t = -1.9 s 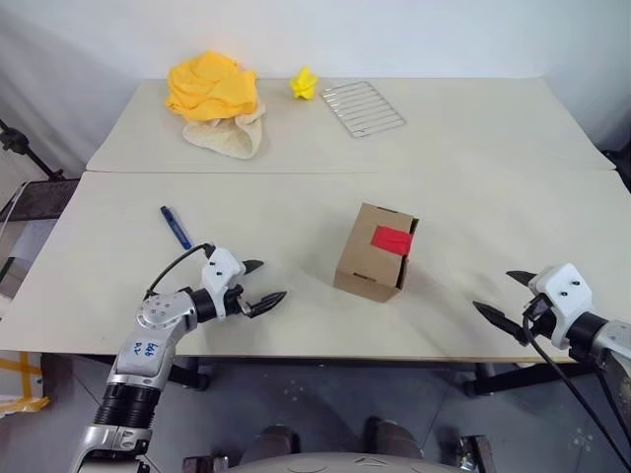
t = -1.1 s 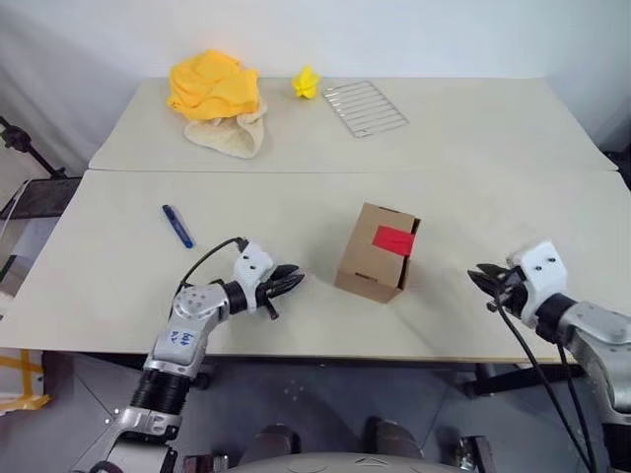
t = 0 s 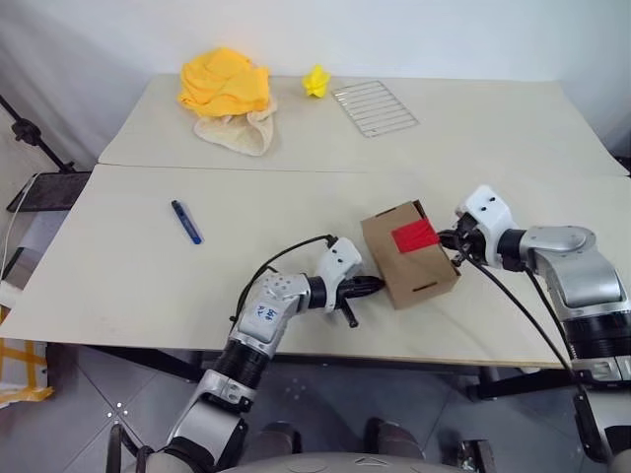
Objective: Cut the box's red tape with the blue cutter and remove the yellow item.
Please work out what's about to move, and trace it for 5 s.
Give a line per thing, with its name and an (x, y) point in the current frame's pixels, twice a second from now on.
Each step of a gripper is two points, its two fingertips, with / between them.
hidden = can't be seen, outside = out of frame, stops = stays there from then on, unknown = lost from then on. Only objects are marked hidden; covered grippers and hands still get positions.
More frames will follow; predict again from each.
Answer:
cardboard box with red tape: (410, 254) (440, 276) (421, 266) (416, 264) (415, 265) stops
blue cutter: (186, 222) (183, 222) (177, 224) (177, 223) (178, 222) (179, 221) (177, 222) (174, 223) (174, 224) hidden hidden
left gripper: (383, 281)/(385, 284) (435, 317)/(438, 321) (380, 288)/(383, 291) (365, 270)/(367, 273) (360, 254)/(362, 259) (346, 243)/(350, 247) (286, 229)/(303, 233) (226, 215)/(256, 219) (161, 211)/(196, 209) (140, 216)/(174, 210) (153, 222)/(184, 215)
right gripper: (435, 234)/(433, 237) (431, 226)/(429, 230) (492, 198)/(490, 203) (487, 227)/(484, 232) (465, 270)/(463, 275) (453, 289)/(449, 295) (458, 248)/(444, 263) (464, 207)/(439, 231) (453, 186)/(426, 215) (431, 190)/(411, 220) (421, 193)/(404, 223)

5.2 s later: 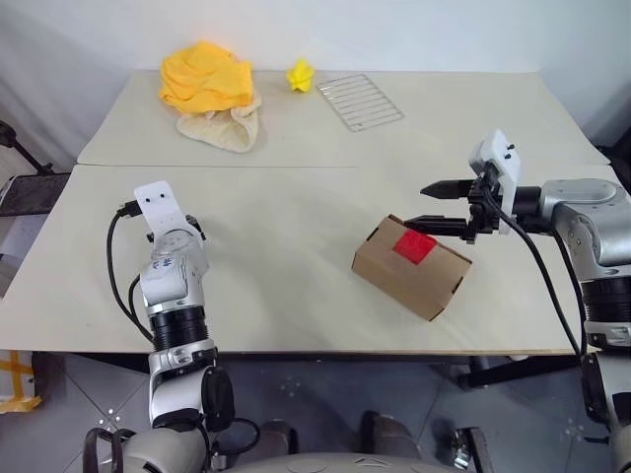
left gripper: (160, 225)/(188, 217) (160, 228)/(187, 221) (166, 227)/(177, 223) (167, 227)/(175, 224) (196, 254)/(202, 254) (235, 290)/(240, 294) (261, 313)/(264, 319) (266, 312)/(269, 322) (271, 305)/(277, 339) (274, 305)/(278, 341) (274, 310)/(277, 336)
right gripper: (420, 192)/(403, 223) (421, 193)/(404, 224) (422, 193)/(404, 224) (424, 193)/(406, 224) (403, 217)/(390, 241) (376, 246)/(369, 262) (344, 279)/(342, 284) (316, 299)/(315, 303) (322, 295)/(321, 299) stops

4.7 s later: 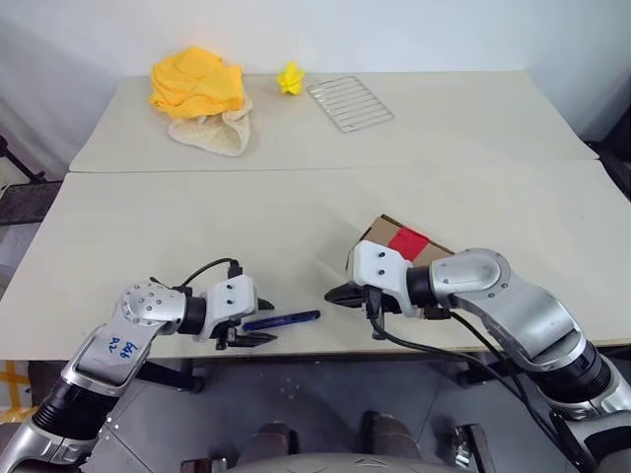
cardboard box with red tape: (405, 267) (404, 267) (402, 266) (401, 266) (401, 266) (399, 266) (398, 266) (404, 269) (400, 267) (395, 265) (392, 264)
blue cutter: (282, 320) (281, 322) (281, 323) (280, 324) (278, 325) (277, 326) (277, 325) (281, 317) (292, 265) (299, 228) (301, 229)
left gripper: (275, 307)/(278, 337) (274, 312)/(277, 335) (273, 317)/(276, 333) (272, 320)/(275, 331) (271, 321)/(274, 332) (271, 322)/(274, 333) (272, 321)/(274, 331) (275, 314)/(278, 323) (282, 263)/(285, 272) (288, 227)/(292, 236) (291, 229)/(295, 238)
right gripper: (325, 295)/(324, 299) (320, 299)/(319, 303) (315, 304)/(313, 308) (310, 310)/(309, 314) (306, 318)/(305, 322) (288, 321)/(287, 325) (278, 317)/(277, 321) (314, 279)/(313, 283) (326, 228)/(313, 243) (324, 202)/(306, 222) (311, 217)/(303, 230)

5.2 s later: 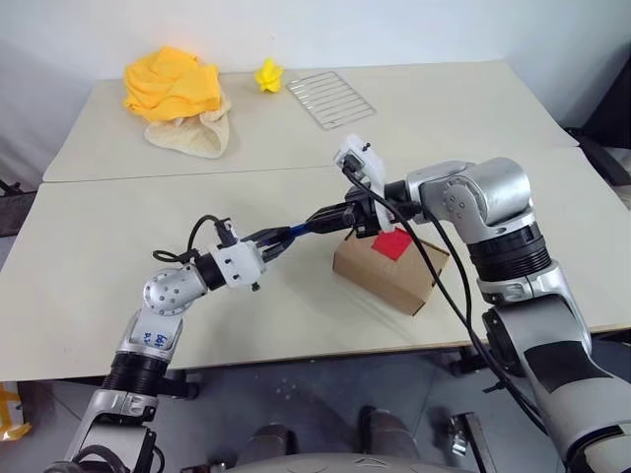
cardboard box with red tape: (390, 263) (392, 264) (397, 264) (402, 265) (405, 266) (405, 266) (409, 269) (414, 272) (418, 274) (419, 276) (413, 275)
blue cutter: (301, 229) (330, 201) (389, 177) (426, 195) (443, 214) (432, 224) (437, 232) (444, 233) (447, 236) (464, 249) (458, 253)
left gripper: (291, 229)/(295, 237) (267, 211)/(285, 238) (275, 217)/(297, 247) (341, 231)/(351, 245) (384, 248)/(386, 253) (384, 255)/(386, 260) (385, 256)/(387, 260) (390, 255)/(393, 259) (396, 254)/(399, 259) stops
right gripper: (307, 221)/(305, 228) (342, 192)/(341, 199) (408, 170)/(407, 176) (449, 189)/(448, 196) (467, 209)/(465, 216) (454, 220)/(452, 227) (459, 228)/(457, 235) (467, 229)/(464, 236) (469, 234)/(463, 240) (495, 252)/(489, 260) (490, 259)/(484, 267)

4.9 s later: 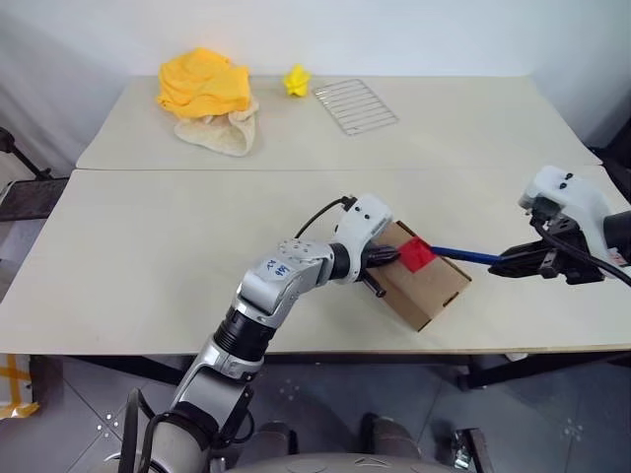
blue cutter: (461, 255) (447, 242) (437, 238) (433, 235) (446, 244) (456, 251) (446, 242) (440, 234) (447, 238) (455, 243) (488, 235)
left gripper: (397, 250)/(400, 255) (396, 250)/(399, 255) (394, 248)/(397, 253) (396, 248)/(399, 253) (398, 247)/(400, 252) (398, 246)/(401, 251) (399, 244)/(402, 249) (399, 241)/(402, 245) stops
right gripper: (494, 262)/(488, 270) (474, 247)/(468, 255) (461, 244)/(456, 252) (458, 242)/(453, 250) (477, 253)/(472, 263) (492, 263)/(487, 273) (480, 250)/(477, 260) (474, 238)/(471, 248) (482, 243)/(481, 253) (491, 247)/(491, 257) (529, 242)/(528, 252)

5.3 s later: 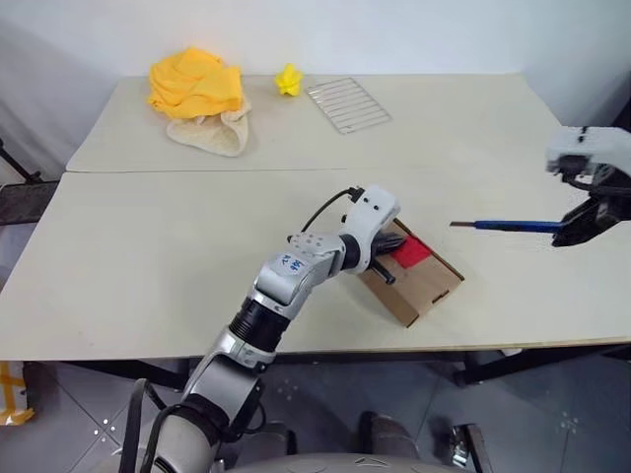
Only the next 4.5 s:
cardboard box with red tape: (406, 272) (403, 271) (401, 272) (404, 272) (405, 272) (406, 278) (410, 278) (413, 277) (414, 277) (418, 279)
blue cutter: (510, 226) (495, 235) (476, 252) (485, 256) (486, 256) (488, 256) (488, 256) (489, 257) (491, 258) (494, 260)
left gripper: (403, 237)/(406, 241) (400, 236)/(403, 240) (396, 237)/(399, 241) (350, 214)/(353, 218) (352, 270)/(357, 275) (361, 278)/(366, 282) (360, 268)/(363, 272) (355, 250)/(358, 254) (375, 245)/(378, 248) (407, 265)/(410, 269)
right gripper: (555, 236)/(552, 245) (528, 248)/(523, 255) (496, 263)/(490, 267) (496, 210)/(468, 235) (447, 241)/(439, 249) (439, 269)/(436, 273) (452, 263)/(447, 268) (476, 241)/(463, 251) (489, 231)/(460, 255) (481, 248)/(446, 277)

